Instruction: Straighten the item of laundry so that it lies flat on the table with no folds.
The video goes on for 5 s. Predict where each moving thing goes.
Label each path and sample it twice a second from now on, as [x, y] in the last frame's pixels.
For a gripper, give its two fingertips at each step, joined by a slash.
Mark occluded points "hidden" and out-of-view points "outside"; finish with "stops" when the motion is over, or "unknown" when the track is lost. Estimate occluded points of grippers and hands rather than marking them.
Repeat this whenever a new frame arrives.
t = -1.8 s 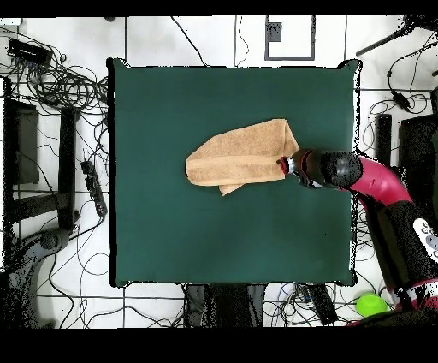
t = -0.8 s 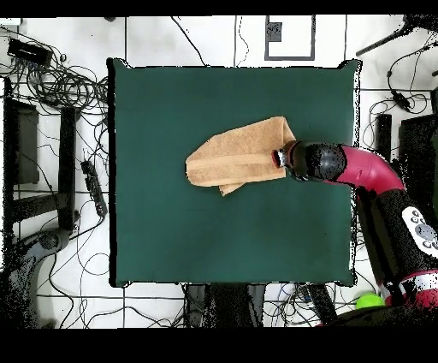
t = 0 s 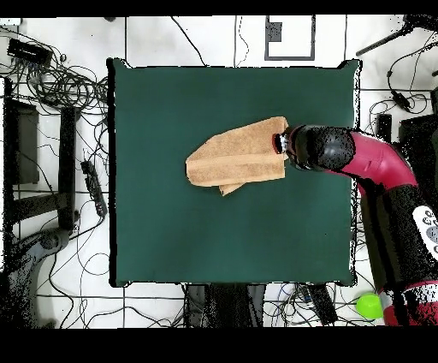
gripper: [278, 137]/[291, 134] [279, 139]/[292, 136] [276, 148]/[289, 145] [267, 156]/[279, 154] [268, 154]/[280, 152] [270, 150]/[282, 148] [270, 149]/[282, 147] stops

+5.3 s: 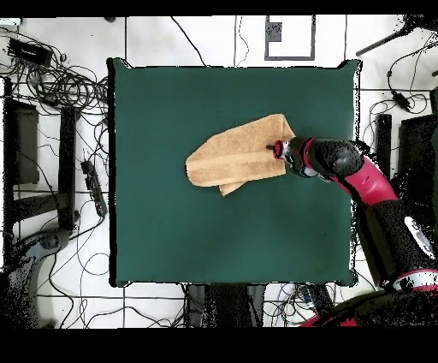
tan towel: [244, 152] [240, 152] [237, 152] [232, 153] [227, 154] [225, 156] [224, 156] [225, 156] [226, 154] [225, 155] [222, 155]
gripper: [269, 146]/[280, 147] [265, 145]/[276, 146] [262, 144]/[273, 145] [258, 143]/[268, 144] [238, 146]/[247, 148] [228, 149]/[234, 150] [226, 151]/[226, 151] [237, 155]/[237, 155] [246, 151]/[247, 151] [245, 152]/[245, 152] [224, 145]/[225, 145]

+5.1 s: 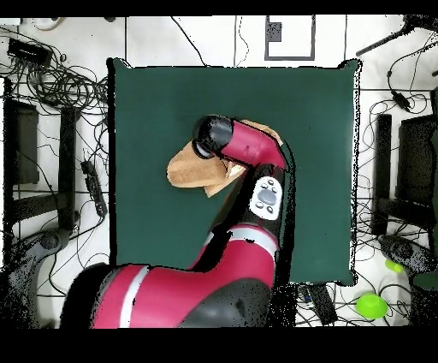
tan towel: [222, 155] [217, 157] [209, 160] [196, 168] [190, 169] [184, 170] [181, 170] [175, 165] [168, 158] [165, 151] [165, 148]
gripper: [221, 144]/[221, 144] [212, 143]/[213, 144] [208, 152]/[208, 152] [189, 161]/[189, 161] [175, 155]/[175, 155] [168, 150]/[168, 150] [164, 143]/[164, 143] [157, 136]/[157, 136] [152, 128]/[152, 128] [152, 125]/[153, 131] [153, 120]/[155, 135]

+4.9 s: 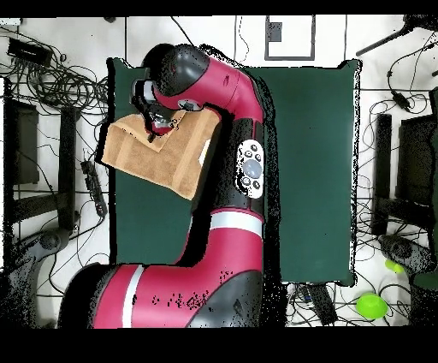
gripper: [153, 120]/[155, 135] [150, 118]/[152, 133] [175, 125]/[178, 139] [228, 138]/[233, 150] [236, 138]/[241, 151] [218, 144]/[223, 156] [212, 152]/[218, 164] [210, 153]/[215, 164] [198, 152]/[203, 164] [178, 148]/[182, 160] [179, 157]/[184, 168]

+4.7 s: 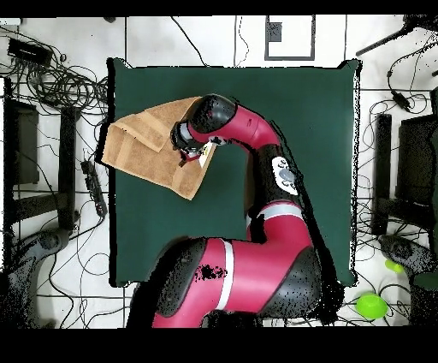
tan towel: [165, 146] [166, 147] [168, 146] [173, 146] [183, 148] [191, 149] [195, 150] stops
gripper: [176, 149]/[180, 161] [179, 157]/[185, 167] [181, 156]/[188, 166] [191, 156]/[199, 164] [203, 156]/[210, 163] [213, 157]/[221, 163] [235, 167]/[242, 173] [259, 187]/[267, 192] [267, 202]/[275, 208] [251, 187]/[260, 194] [239, 169]/[248, 176]

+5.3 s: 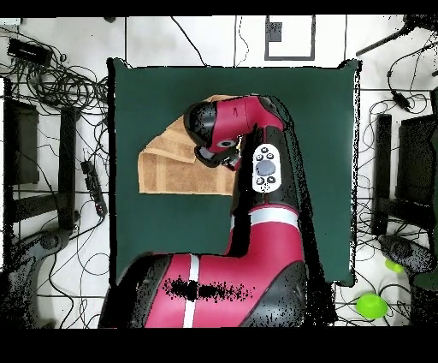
tan towel: [196, 150] [196, 150] [196, 150] [196, 150] [196, 150] [199, 152] [205, 154] [211, 158] [216, 161] [222, 165] [226, 167]
gripper: [232, 164]/[242, 171] [224, 162]/[234, 169] [224, 161]/[234, 168] [225, 162]/[234, 169] [228, 163]/[237, 169] [232, 164]/[241, 170] [238, 168]/[247, 173] [244, 173]/[253, 179] [248, 178]/[256, 184] [254, 183]/[263, 188] [265, 189]/[274, 194]

